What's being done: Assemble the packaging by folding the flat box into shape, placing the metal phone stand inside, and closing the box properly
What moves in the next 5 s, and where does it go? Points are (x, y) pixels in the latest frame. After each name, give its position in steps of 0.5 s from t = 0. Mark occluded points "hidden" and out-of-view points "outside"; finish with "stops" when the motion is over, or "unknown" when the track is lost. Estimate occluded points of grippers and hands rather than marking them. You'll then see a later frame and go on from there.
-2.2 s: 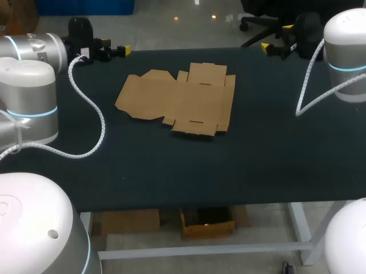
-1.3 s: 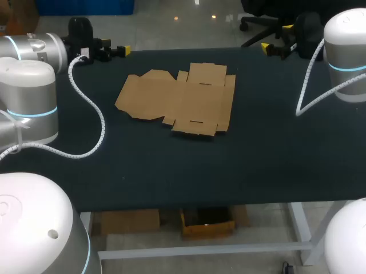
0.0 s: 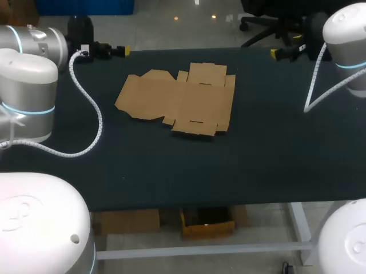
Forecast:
robot's left gripper: (114, 48) (114, 57) (112, 66) (111, 68) (111, 67) (107, 76) (108, 85) (111, 91) (113, 97) (115, 97) (118, 99)
robot's right gripper: (286, 45) (294, 58) (305, 70) (307, 71) (304, 75) (304, 84) (300, 91) (296, 99) (294, 103) (294, 106) (294, 108)

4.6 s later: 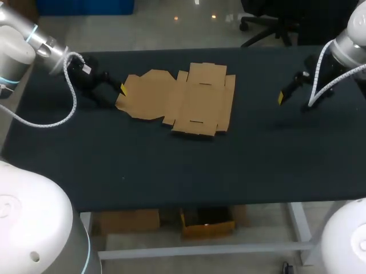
flat cardboard box: (181, 99) (181, 99) (181, 99) (181, 99) (181, 99) (181, 100) (186, 106) (192, 113) (196, 118) (197, 121) (197, 123)
robot's left gripper: (115, 97) (118, 99) (121, 100) (121, 103) (122, 103) (122, 102) (125, 98) (134, 94) (139, 92) (139, 90) (126, 86)
robot's right gripper: (294, 105) (294, 109) stops

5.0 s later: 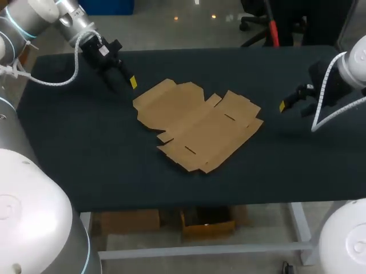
robot's left gripper: (126, 86) (120, 89) (116, 93) (111, 95) (112, 95) (114, 103) (111, 102) (113, 101) (115, 101) (114, 99) (115, 96)
robot's right gripper: (296, 111) (297, 105) (298, 99) (298, 99) (295, 94) (283, 84) (265, 85) (260, 90) (255, 89) (251, 93) (243, 96)

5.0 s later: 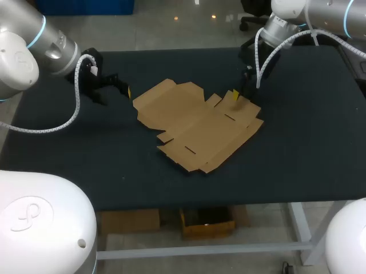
flat cardboard box: (197, 123) (197, 123) (197, 122) (197, 121) (197, 119) (193, 116) (190, 119) stops
robot's right gripper: (243, 96) (238, 99) (236, 101) (238, 99) (239, 101) (239, 103) (237, 106) (242, 106) (240, 102) (237, 107) (236, 108)

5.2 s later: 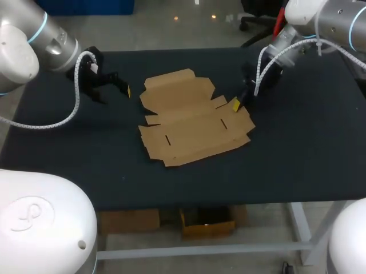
flat cardboard box: (190, 118) (190, 121) (189, 123) (189, 123) (190, 126) (189, 131) stops
robot's right gripper: (238, 109) (239, 113) (239, 119) (239, 123) (242, 127) (241, 129) (253, 124) (258, 108) (259, 100) (258, 101) (259, 109)

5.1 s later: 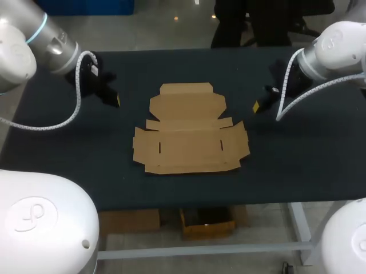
robot's left gripper: (116, 101) (116, 101) (119, 105) (124, 110) (130, 114) (133, 115) (134, 116) (135, 117) (136, 118) (138, 120) (140, 122)
robot's right gripper: (259, 109) (258, 108) (255, 111) (251, 113) (248, 116) (244, 118) (242, 119) (239, 119) (239, 122) stops

